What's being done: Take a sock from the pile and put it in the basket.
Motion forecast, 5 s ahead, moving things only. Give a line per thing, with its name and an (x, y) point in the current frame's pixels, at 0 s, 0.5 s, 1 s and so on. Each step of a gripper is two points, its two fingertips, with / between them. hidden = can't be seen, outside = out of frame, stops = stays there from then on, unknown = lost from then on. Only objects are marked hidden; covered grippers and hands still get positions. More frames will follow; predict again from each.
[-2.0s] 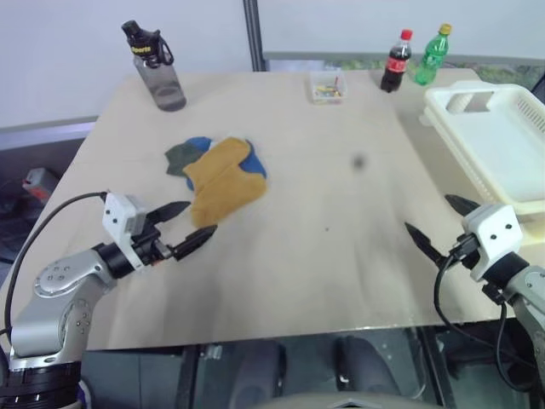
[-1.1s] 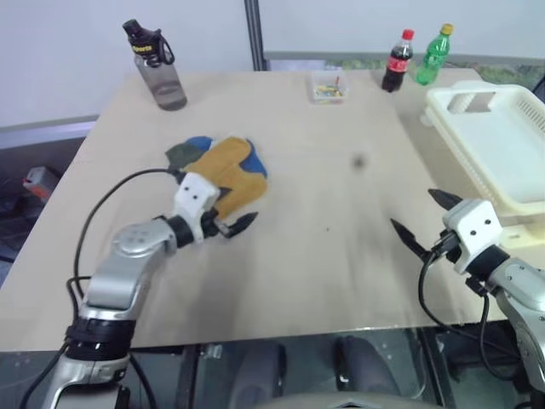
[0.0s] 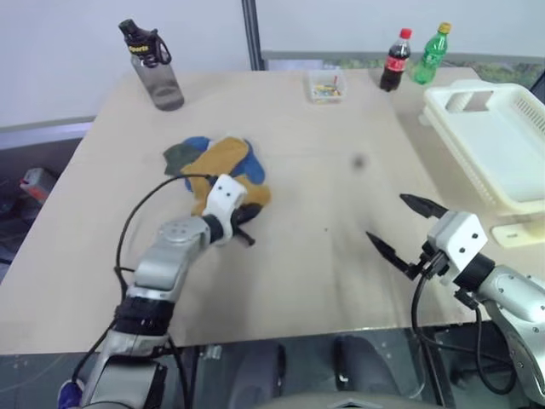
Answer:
mustard yellow sock: (232, 199) (266, 219) (303, 231) (332, 241) (338, 241) (343, 242) (347, 242) stops
mustard yellow sock: (218, 164) (218, 164) (218, 164) (218, 164) (218, 164) (218, 164) (218, 164) (221, 172) (232, 203) (223, 211) (223, 211)
left gripper: (258, 205)/(261, 208) (269, 218)/(275, 224) (278, 220)/(287, 231) (284, 222)/(295, 237) (251, 203)/(271, 218) (218, 183)/(247, 200) (187, 166)/(220, 180) (206, 185)/(216, 188) (219, 219)/(222, 222) (208, 222)/(211, 224) (197, 209)/(199, 211)
right gripper: (399, 194)/(365, 231) (392, 204)/(361, 236) (384, 216)/(356, 242) (372, 233)/(353, 248) (375, 221)/(354, 241) (378, 208)/(355, 235) (378, 196)/(353, 228) (377, 194)/(351, 225) (369, 192)/(345, 224) (362, 194)/(340, 225) (361, 194)/(339, 227)

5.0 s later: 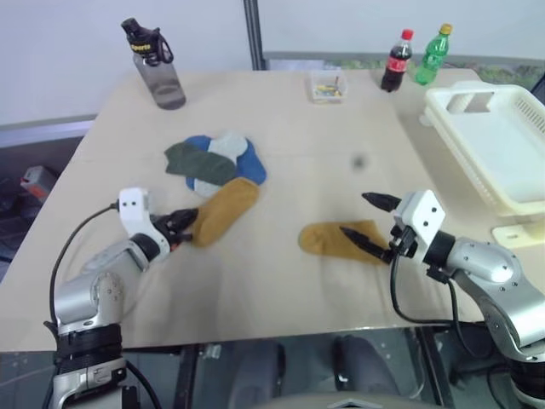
mustard yellow sock: (347, 242) (347, 242) (347, 242) (347, 242) (347, 242) (348, 242) (350, 240) (354, 239) (358, 239) stops
mustard yellow sock: (223, 211) (195, 209) (213, 222) (236, 222) (259, 222) (267, 223) (272, 224) (278, 218) (286, 207) (341, 221) (357, 231)
left gripper: (197, 209)/(199, 211) (164, 194)/(166, 197) (232, 218)/(234, 222) (237, 208)/(245, 216) (243, 197)/(255, 211) (244, 200)/(258, 214) (239, 209)/(256, 218) (247, 206)/(259, 212) (262, 199)/(266, 203) (316, 206)/(318, 210) (332, 216)/(335, 220)
right gripper: (361, 194)/(339, 227) (360, 193)/(339, 224) (356, 190)/(334, 222) (332, 200)/(311, 229) (307, 211)/(287, 236) (294, 218)/(284, 232) (301, 212)/(294, 227) (308, 203)/(301, 215) (320, 189)/(313, 196) (379, 214)/(374, 218) (392, 224)/(387, 228)

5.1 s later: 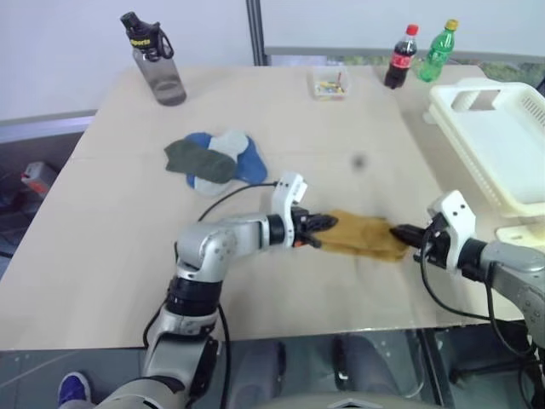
mustard yellow sock: (359, 239) (360, 235) (361, 232) (364, 232) (367, 233) (365, 232) (363, 232) (361, 232) (360, 233) (353, 244) (354, 246)
mustard yellow sock: (360, 233) (360, 233) (361, 230) (364, 230) (367, 232) (365, 231) (363, 231) (361, 231) (360, 232) (353, 243) (358, 244)
left gripper: (336, 218)/(338, 222) (330, 223)/(345, 231) (326, 217)/(348, 233) (326, 209)/(349, 229) (321, 201)/(344, 224) (322, 207)/(339, 223) (323, 212)/(333, 222) (323, 216)/(328, 221) (318, 216)/(325, 224) (307, 236)/(308, 239) (331, 234)/(333, 237)
right gripper: (394, 227)/(389, 230) (391, 224)/(385, 228) (391, 221)/(386, 226) (397, 222)/(387, 232) (405, 213)/(389, 232) (398, 214)/(382, 231) (390, 215)/(374, 231) (383, 216)/(367, 231) (381, 216)/(365, 231) (376, 224)/(363, 242) (373, 228)/(361, 247)

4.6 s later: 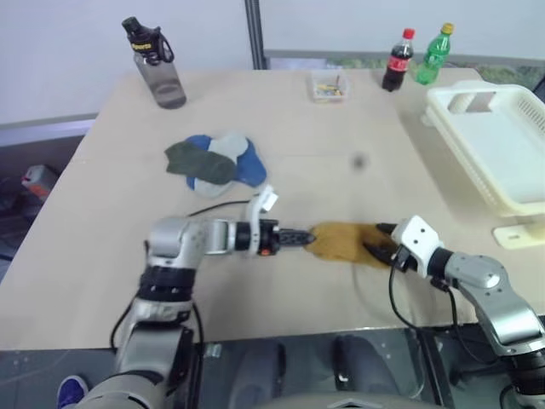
mustard yellow sock: (353, 244) (354, 247) (355, 250) (355, 255) (353, 257) (353, 257) (357, 257) (368, 256) (378, 258) (386, 263) (385, 263)
mustard yellow sock: (353, 243) (359, 245) (365, 248) (369, 249) (370, 246) (370, 246) (370, 246) (372, 247) (380, 252) (386, 259) (386, 259)
left gripper: (314, 236)/(316, 239) (335, 234)/(337, 237) (361, 230)/(363, 233) (365, 223)/(367, 226) (339, 223)/(341, 227) (315, 245)/(317, 249) (323, 247)/(325, 250) (355, 237)/(357, 241) (385, 233)/(387, 237) (411, 249)/(413, 252) (387, 248)/(390, 256)
right gripper: (375, 225)/(362, 243) (372, 228)/(361, 248) (373, 232)/(361, 255) (381, 236)/(367, 260) (386, 235)/(372, 259) (385, 232)/(372, 258) (385, 234)/(371, 259) (386, 236)/(372, 261) (393, 241)/(377, 266) (414, 244)/(388, 268) (424, 244)/(389, 261)

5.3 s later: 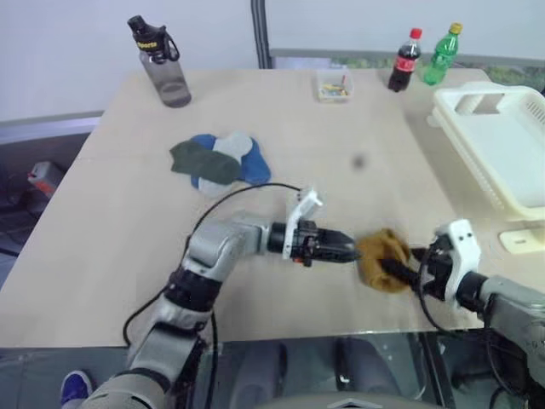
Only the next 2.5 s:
mustard yellow sock: (383, 262) (381, 261) (397, 229) (519, 115) (513, 149) (513, 149)
mustard yellow sock: (384, 259) (381, 257) (398, 226) (519, 113) (514, 147) (514, 147)
left gripper: (356, 242)/(361, 256) (343, 238)/(348, 262) (346, 221)/(352, 245) (362, 175)/(377, 193) (353, 172)/(369, 190) (312, 197)/(330, 228)
right gripper: (409, 250)/(379, 262) (388, 259)/(378, 262) (405, 228)/(398, 230) (526, 118)/(521, 122) (521, 147)/(514, 151) (539, 157)/(487, 160)

